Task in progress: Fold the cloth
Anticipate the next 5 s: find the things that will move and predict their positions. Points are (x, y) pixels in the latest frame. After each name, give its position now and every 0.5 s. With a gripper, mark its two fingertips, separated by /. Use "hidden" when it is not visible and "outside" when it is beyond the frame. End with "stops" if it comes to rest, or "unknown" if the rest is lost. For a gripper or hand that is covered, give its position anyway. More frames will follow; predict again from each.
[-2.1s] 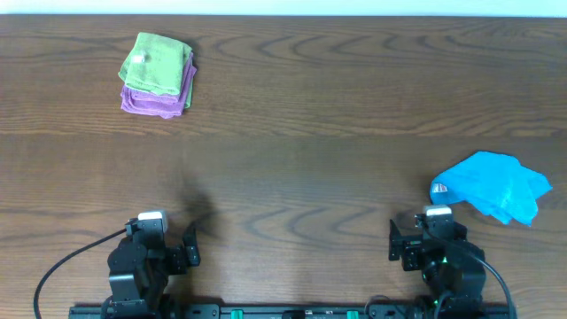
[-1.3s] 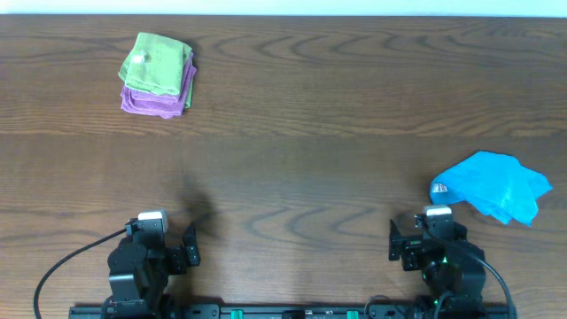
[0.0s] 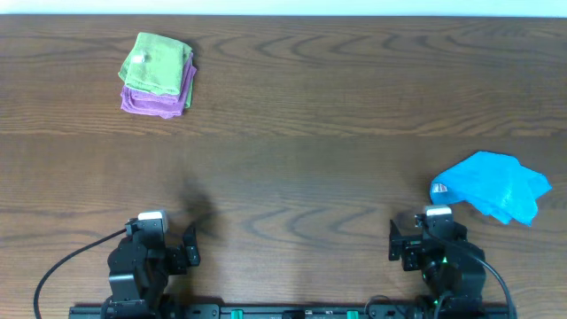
blue cloth: (491, 185) (491, 185) (491, 185) (491, 185) (491, 185) (491, 185) (491, 185) (491, 185) (491, 185) (489, 187) (441, 175)
robot's right gripper: (392, 222)/(437, 218) (394, 222)/(440, 219) (432, 185)/(485, 194) (460, 160)/(512, 180) (452, 158)/(503, 173) (428, 174)/(474, 175) (429, 176)/(471, 176) (427, 174)/(464, 174) (427, 175)/(460, 175) (443, 176)/(443, 176) (430, 144)/(430, 144)

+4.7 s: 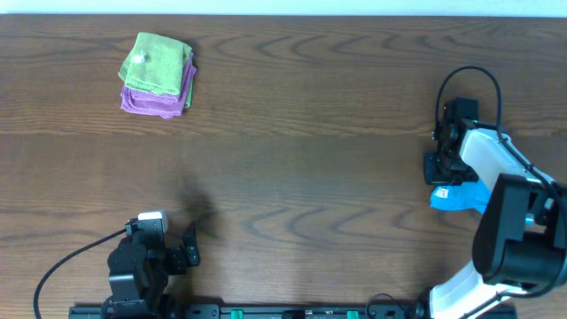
blue cloth: (488, 188) (409, 167) (283, 169) (309, 146) (343, 133) (343, 133) (343, 133) (342, 134) (341, 135) (340, 166) (341, 183)
robot's right gripper: (443, 180)/(443, 180) (395, 123)/(395, 123) (289, 144)/(289, 144) (342, 107)/(342, 107) (394, 94)/(430, 91) (340, 160)/(367, 161) (337, 166)/(359, 169) (337, 165)/(355, 169) (341, 160)/(341, 160) (349, 179)/(349, 179) (356, 169)/(356, 169)

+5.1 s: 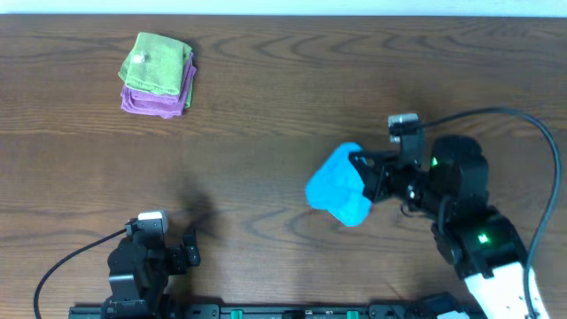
blue cloth: (341, 185) (278, 192) (318, 179) (318, 179) (318, 179) (318, 179) (317, 179) (381, 193) (378, 200) stops
robot's right gripper: (351, 156)/(351, 156) (287, 172)/(287, 172) (386, 124)/(421, 133) (336, 191)/(362, 187) (306, 222)/(330, 212) (307, 221)/(324, 213) (341, 198)/(341, 198) (416, 193)/(424, 196) (390, 192)/(420, 201) (378, 205)/(403, 209) (385, 217)/(406, 221)

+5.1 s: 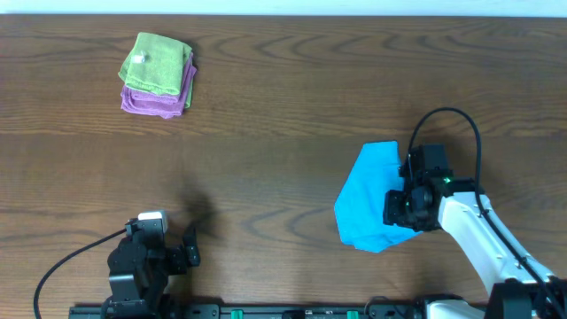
blue cloth: (378, 200) (378, 200) (374, 197) (360, 185) (336, 168) (327, 161) (327, 161) (327, 161) (312, 166) (297, 170) (294, 174)
robot's right gripper: (385, 214)/(405, 218) (384, 207)/(384, 207) (343, 167)/(343, 167) (298, 146)/(298, 146) (257, 135)/(278, 132) (325, 146)/(353, 145) (347, 164)/(368, 165) (349, 162)/(359, 163) (321, 167)/(321, 167) (252, 205)/(254, 203) (253, 201)/(274, 188)

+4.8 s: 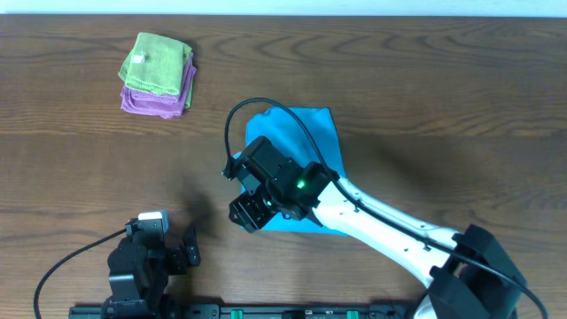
blue cloth: (293, 174) (294, 174) (294, 174) (294, 174) (295, 174) (304, 171) (325, 167) stops
robot's left gripper: (155, 220)/(198, 221) (155, 220)/(198, 221) (155, 220)/(198, 221) (155, 220)/(198, 221) (155, 220)/(198, 221) (155, 220)/(198, 221) (155, 220)/(198, 221) (156, 219)/(199, 220) (180, 193)/(219, 201) (226, 156)/(253, 145) (240, 182)/(264, 160)
robot's right gripper: (232, 218)/(250, 202) (289, 170)/(307, 160) (293, 134)/(309, 127) (296, 129)/(309, 123) (303, 129)/(303, 129) (334, 119)/(334, 119) (403, 121)/(425, 119) (386, 123)/(420, 123) (393, 182)/(424, 187) (387, 191)/(418, 199) (381, 194)/(412, 202)

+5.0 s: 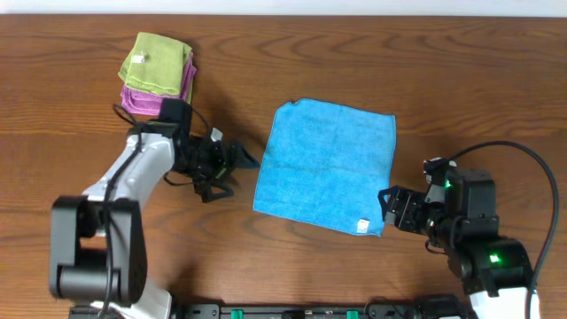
blue cloth: (326, 167) (326, 167) (328, 167) (328, 168) (327, 169) (327, 170) (320, 173) (312, 172) (312, 162) (311, 152) (311, 145)
robot's left gripper: (240, 182)/(264, 160) (250, 193)/(275, 170) (273, 192)/(290, 177) (280, 197)/(281, 196) (281, 196)/(282, 196) (280, 196)/(280, 196) (273, 204)/(273, 203) (264, 212)/(265, 212) (264, 167)/(264, 167) (268, 138)/(269, 138) (271, 130)/(272, 130)
robot's right gripper: (381, 194)/(412, 202) (379, 194)/(411, 202) (378, 196)/(411, 204) (375, 210)/(407, 219) (371, 228)/(394, 243) (367, 221)/(385, 237) (369, 222)/(369, 222) (371, 224)/(371, 224) (371, 184)/(371, 184) (372, 147)/(372, 147) (372, 138)/(372, 138)

